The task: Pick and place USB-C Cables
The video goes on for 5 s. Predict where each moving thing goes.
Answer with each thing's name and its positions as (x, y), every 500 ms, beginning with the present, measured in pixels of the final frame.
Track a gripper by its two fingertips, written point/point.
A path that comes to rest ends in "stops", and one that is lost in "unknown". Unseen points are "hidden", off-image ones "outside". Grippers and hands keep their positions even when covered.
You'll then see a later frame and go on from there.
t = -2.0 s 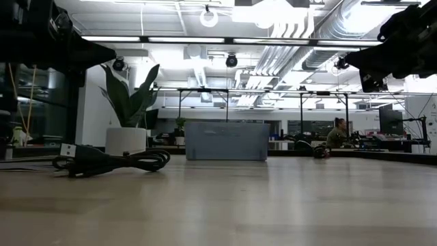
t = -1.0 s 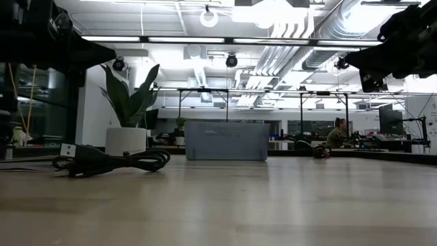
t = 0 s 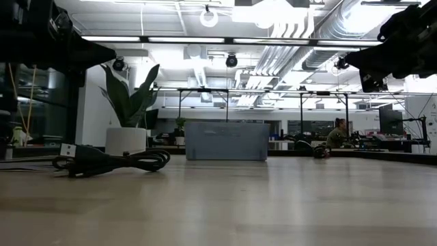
coiled black cable with red strap: (321, 152) (321, 152) (321, 152) (321, 152) (321, 152) (321, 152) (321, 152) (318, 143) (313, 122) (308, 101) (301, 49)
robot's right gripper: (345, 60)/(345, 60) (344, 47)/(344, 47) (327, 43)/(330, 48) (313, 96)/(333, 100) (317, 137)/(338, 141) (306, 149)/(327, 153) (312, 153)/(328, 155) (316, 156)/(322, 156) (321, 153)/(324, 152) (316, 128)/(317, 128) (304, 52)/(304, 53)

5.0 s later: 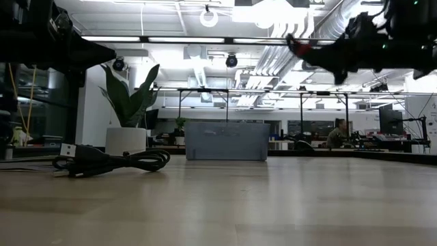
coiled black cable with red strap: (301, 49) (305, 16) (305, 16) (270, 21) (235, 27) (221, 25) (220, 18) (220, 20) (220, 21) (219, 33) (189, 32)
robot's left gripper: (118, 45)/(118, 44) (118, 45)/(118, 44) (118, 42)/(118, 42) (129, 31)/(128, 23) (167, 29)/(167, 14) (205, 26)/(207, 13) (223, 19)/(227, 6) (225, 7)/outside (226, 2)/(226, 0) (224, 14)/(224, 13) (186, 11)/(187, 11)
robot's right gripper: (304, 52)/(304, 53) (308, 25)/(307, 27) (308, 26)/(307, 28) (287, 31)/(287, 33) (235, 39)/(235, 41) (223, 28)/(223, 31) (224, 23)/(223, 26) (224, 28)/(224, 30) (224, 28)/(223, 31) (226, 30)/(225, 43) (275, 23)/(272, 37)

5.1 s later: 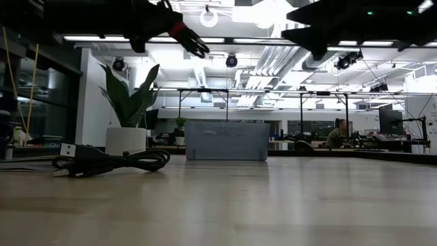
coiled black cable with red strap: (182, 31) (183, 36) (207, 65) (218, 100) (215, 120) (213, 120) (217, 120) (217, 123) (209, 137) (202, 143) (203, 147)
translucent grey plastic bin: (227, 141) (227, 141) (227, 141) (227, 141) (227, 141) (227, 141) (229, 141) (230, 141) (223, 141) (213, 141) (208, 141)
robot's left gripper: (184, 11)/(184, 11) (185, 17)/(186, 17) (215, 49)/(216, 49) (230, 92)/(230, 92) (223, 109)/(223, 109) (222, 109)/(222, 109) (228, 106)/(229, 106) (224, 113)/(224, 113) (220, 124)/(220, 124) (215, 130)/(216, 130) (221, 137)/(222, 137)
robot's right gripper: (285, 16)/(282, 32) (295, 6)/(289, 23) (295, 5)/(289, 22) (295, 9)/(289, 26) (294, 11)/(288, 28) stops

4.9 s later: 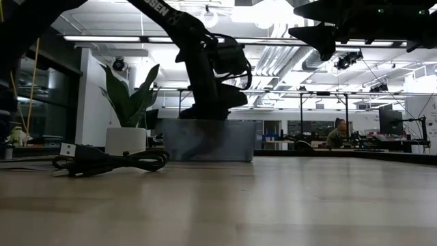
robot's left gripper: (220, 137)/(220, 137) (221, 144)/(222, 144) (219, 146)/(220, 146) (217, 147)/(222, 147) (216, 147)/(224, 147) (217, 139)/(226, 139) (223, 86)/(232, 80) (218, 1)/outside outside outside outside

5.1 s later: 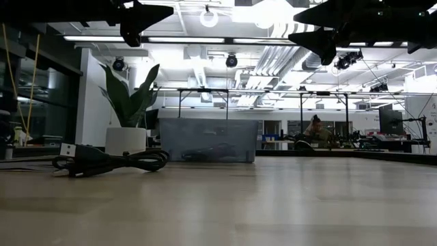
bundled black USB cable: (111, 161) (111, 161) (111, 161) (111, 161) (111, 161) (111, 161) (111, 161) (112, 159) (125, 121) (145, 58) (157, 20)
robot's left gripper: outside outside (157, 61)/(161, 51) (137, 116)/(138, 118) (128, 143)/(131, 144) (132, 156)/(134, 158) (127, 162)/(127, 165) (122, 163)/(122, 164) (127, 155)/(127, 155) (191, 57)/(190, 57) outside

